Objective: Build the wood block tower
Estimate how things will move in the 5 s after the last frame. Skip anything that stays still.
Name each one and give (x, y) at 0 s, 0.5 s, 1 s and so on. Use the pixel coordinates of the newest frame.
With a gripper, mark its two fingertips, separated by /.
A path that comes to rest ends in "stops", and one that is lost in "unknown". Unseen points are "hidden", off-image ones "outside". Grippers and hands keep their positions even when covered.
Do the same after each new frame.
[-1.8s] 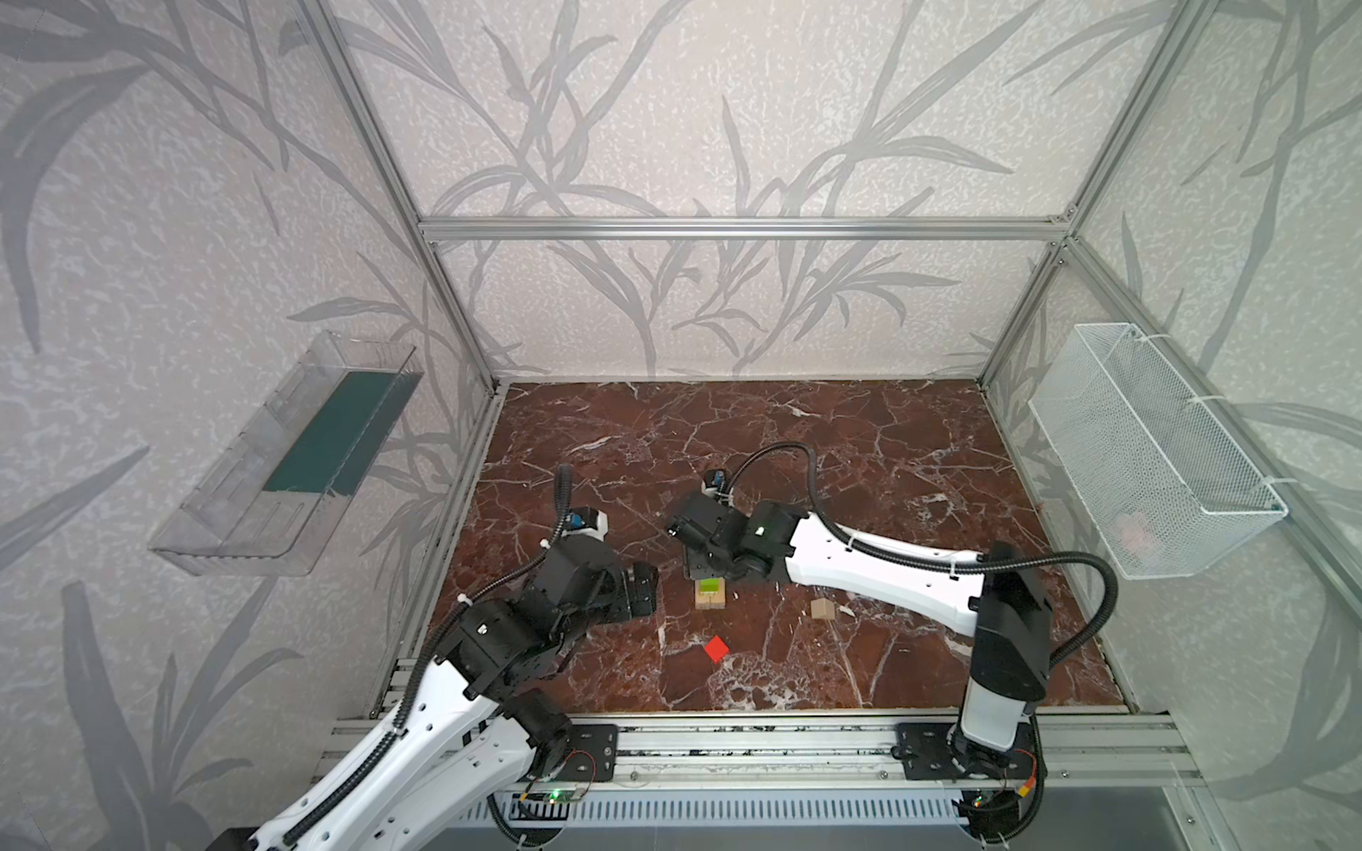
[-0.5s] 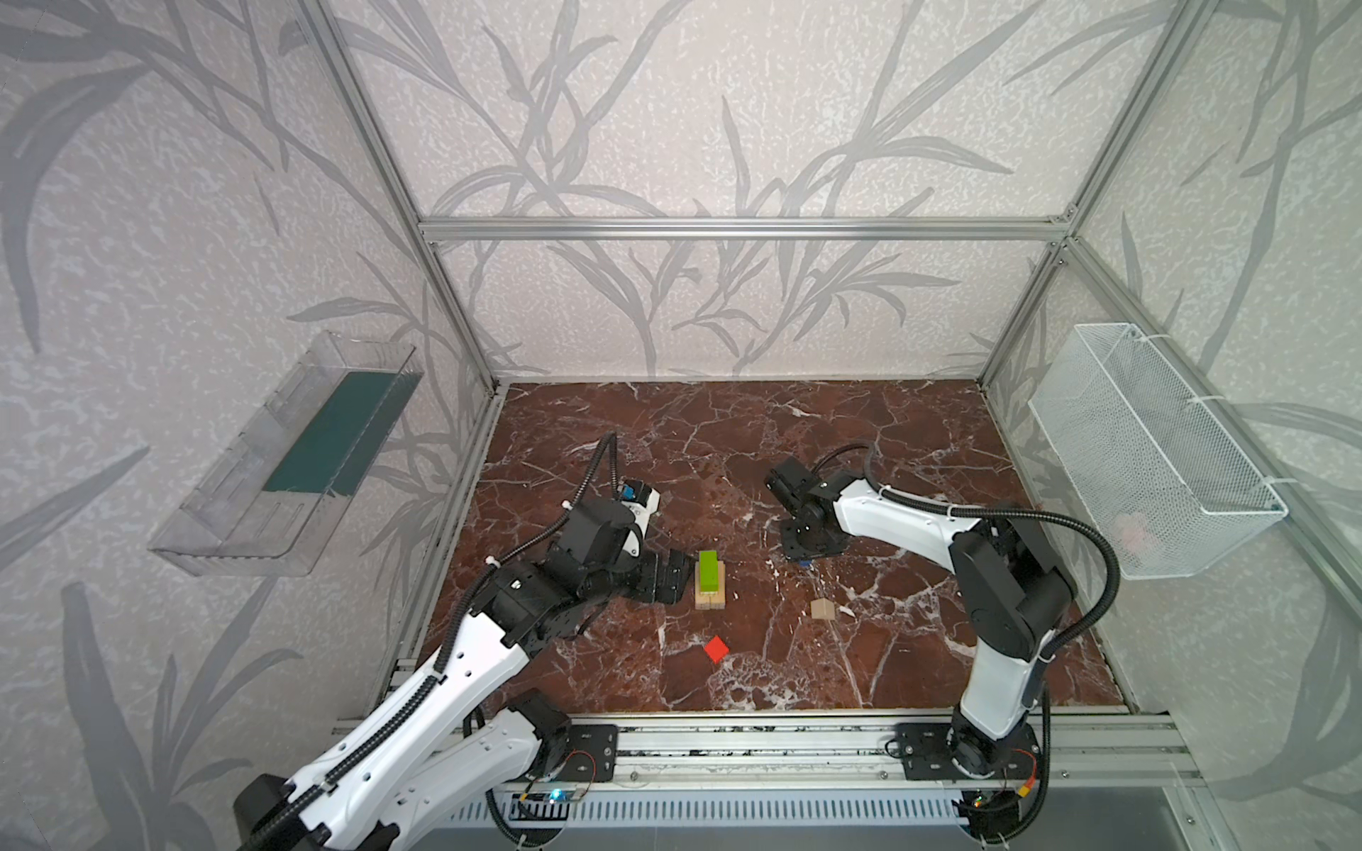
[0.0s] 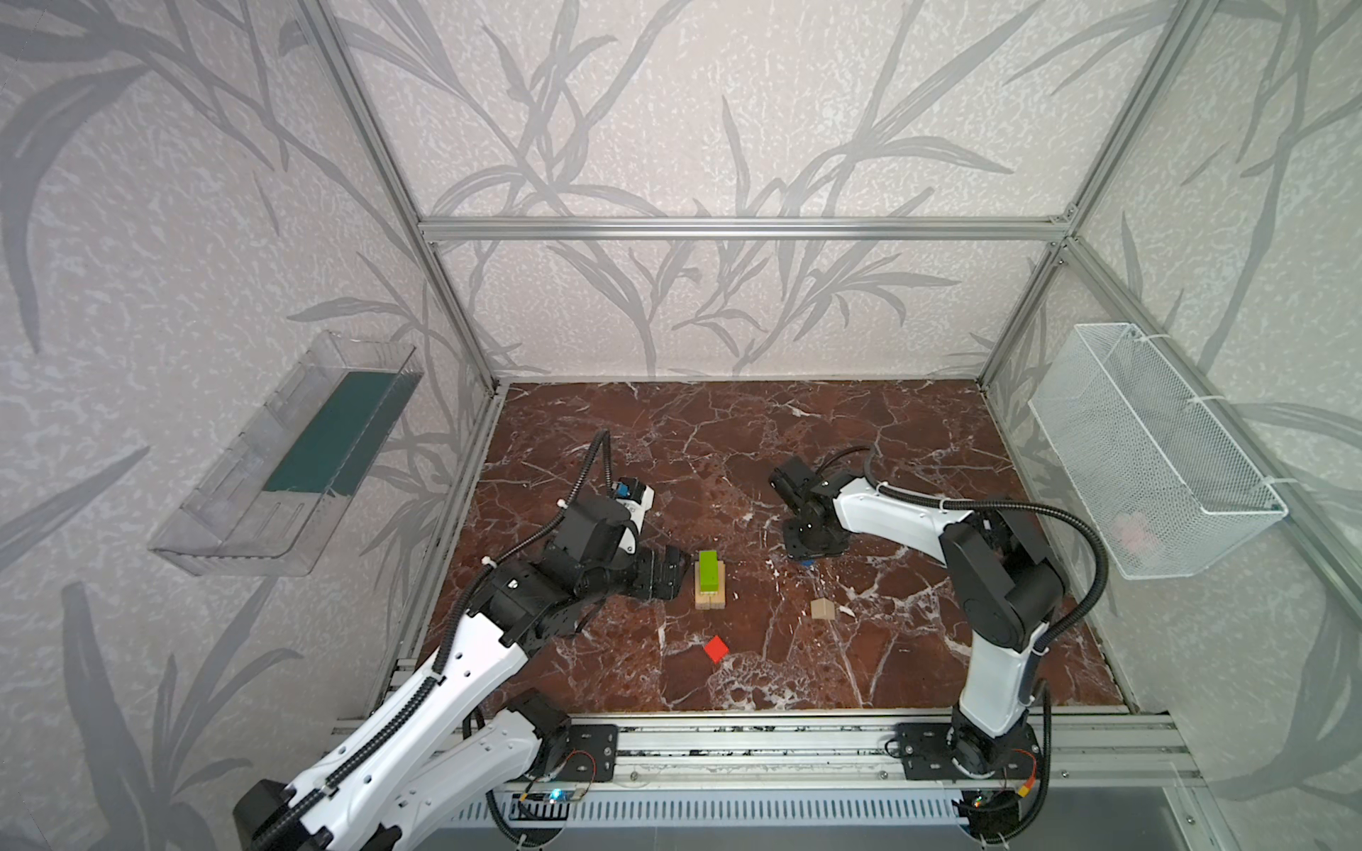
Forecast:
robot's left gripper: (636, 549)/(689, 560) (634, 549)/(687, 559) (633, 551)/(686, 560) (636, 552)/(689, 562) (632, 551)/(686, 560) (616, 545)/(671, 550) (599, 542)/(655, 542) stops
robot's right gripper: (796, 552)/(819, 550) (796, 554)/(816, 552) (797, 555)/(816, 553) (800, 559)/(816, 557) (780, 552)/(797, 547) (726, 561)/(742, 552) (709, 563)/(726, 555) (698, 563)/(714, 555) stops

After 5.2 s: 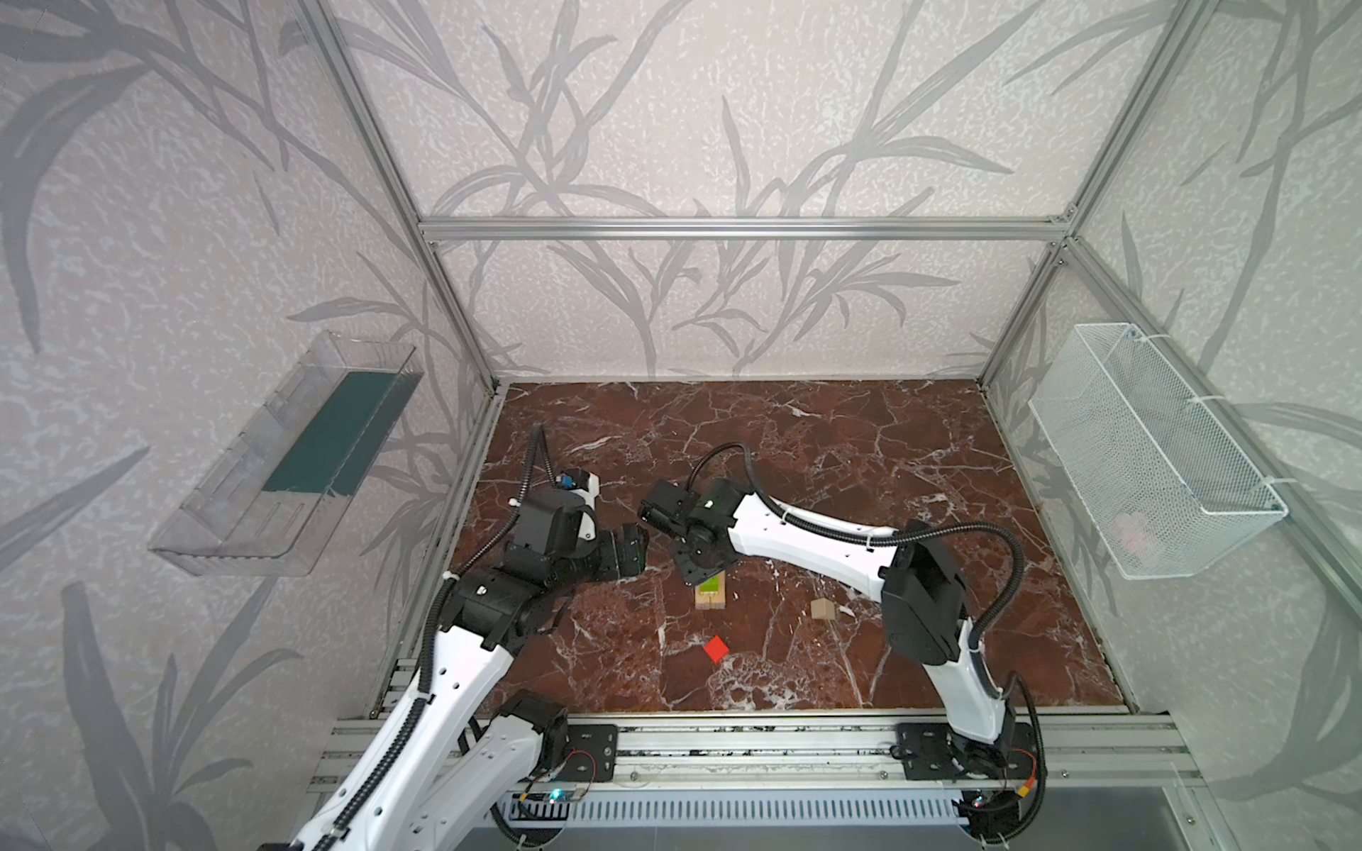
robot's left gripper: (592, 541)/(647, 536) (592, 541)/(648, 536) (598, 546)/(652, 539) (600, 574)/(651, 561) (593, 580)/(643, 561) (588, 579)/(638, 559) (588, 579)/(637, 558) (587, 580)/(637, 559) (593, 579)/(643, 560) (598, 567)/(648, 550) (588, 553)/(640, 537)
robot's right gripper: (696, 567)/(714, 557) (694, 568)/(716, 556) (701, 569)/(731, 553) (716, 624)/(744, 599) (702, 667)/(728, 637) (707, 658)/(731, 636) (703, 653)/(720, 638) (706, 652)/(720, 640) (712, 642)/(727, 630) (712, 601)/(729, 590) (708, 558)/(727, 554)

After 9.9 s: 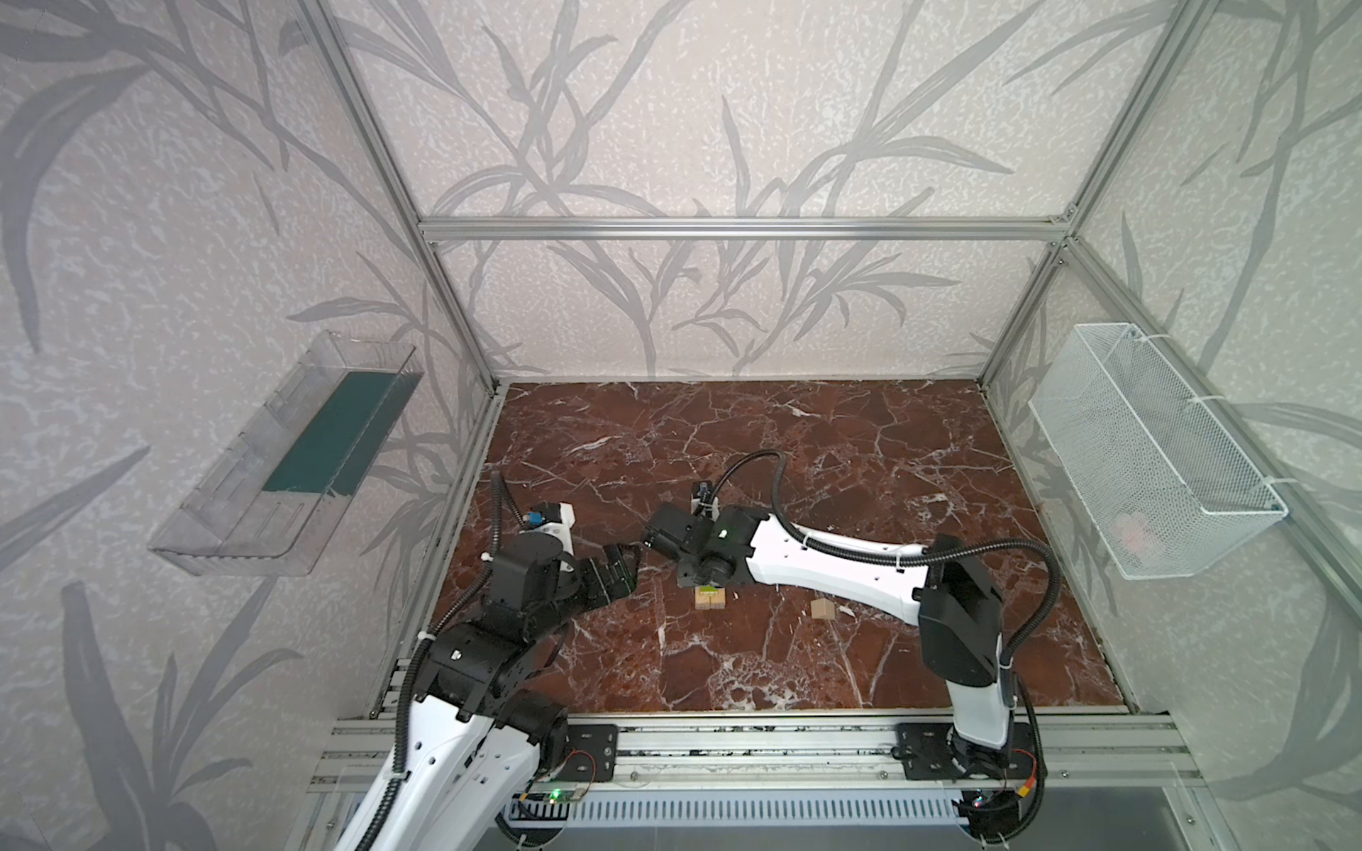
robot's left gripper: (589, 567)/(638, 550) (589, 567)/(639, 550) (589, 568)/(639, 550) (596, 569)/(645, 552) (630, 580)/(681, 574) (647, 589)/(700, 588) (657, 597)/(712, 597) (656, 594)/(711, 592) (647, 592)/(703, 590) stops
robot's right gripper: (691, 561)/(717, 559) (691, 562)/(717, 559) (688, 561)/(717, 559) (706, 555)/(739, 552) (772, 566)/(806, 560) (786, 585)/(824, 576) (781, 596)/(819, 586) (792, 632)/(826, 618) stops

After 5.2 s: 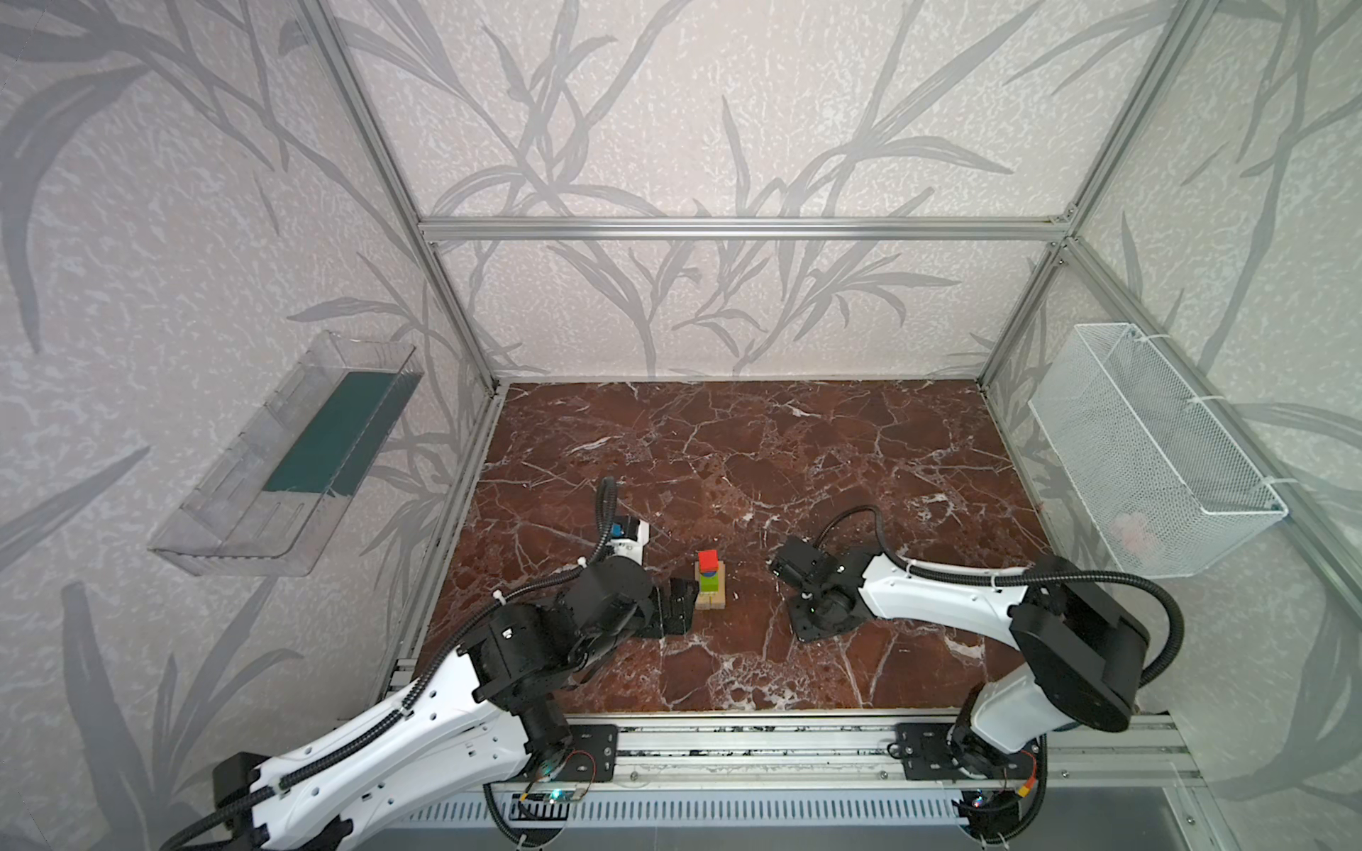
robot's left gripper: (641, 584)/(698, 587) (642, 584)/(698, 587) (640, 581)/(697, 584) (619, 584)/(678, 589) (595, 595)/(656, 599) stops
robot's right gripper: (801, 628)/(824, 622) (803, 627)/(821, 621) (801, 619)/(817, 611) (770, 571)/(783, 559) (719, 553)/(725, 536) (710, 563)/(709, 545) (707, 567)/(704, 549) stops

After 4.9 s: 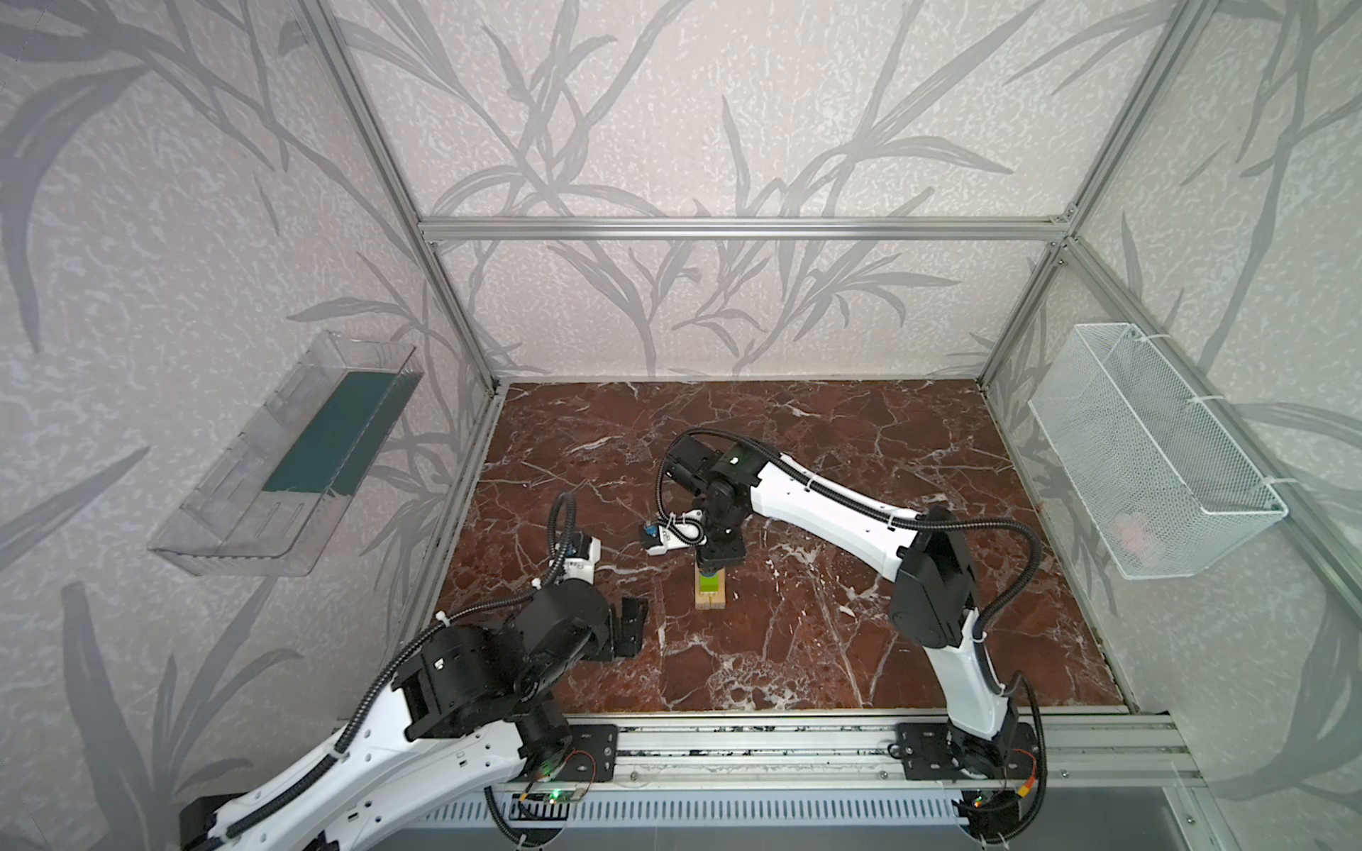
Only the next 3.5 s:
robot's left gripper: (587, 602)/(648, 605) (586, 592)/(648, 596) (574, 541)/(635, 528) (497, 536)/(550, 512) (524, 515)/(576, 502) (522, 503)/(574, 490) (535, 498)/(588, 491) (535, 499)/(588, 491)
robot's right gripper: (707, 574)/(702, 545) (712, 555)/(711, 516) (855, 500)/(906, 483) (897, 527)/(953, 527) (869, 506)/(920, 499) stops

